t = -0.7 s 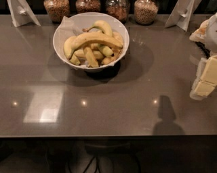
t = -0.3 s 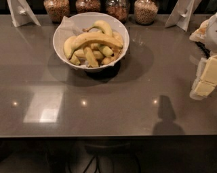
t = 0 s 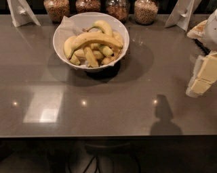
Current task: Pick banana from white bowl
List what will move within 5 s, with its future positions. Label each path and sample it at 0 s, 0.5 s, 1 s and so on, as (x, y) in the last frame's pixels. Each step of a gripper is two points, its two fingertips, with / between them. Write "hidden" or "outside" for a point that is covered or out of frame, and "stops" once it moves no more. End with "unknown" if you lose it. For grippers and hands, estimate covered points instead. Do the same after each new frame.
robot gripper: (191, 94)/(188, 35) (175, 83)/(176, 24) (157, 71)/(161, 14) (140, 61)/(146, 7) (126, 57)/(131, 7) (111, 53)/(116, 6) (104, 52)/(108, 6) (99, 53)/(102, 6) (96, 53)/(97, 9) (96, 51)/(95, 15) (97, 48)/(96, 20)

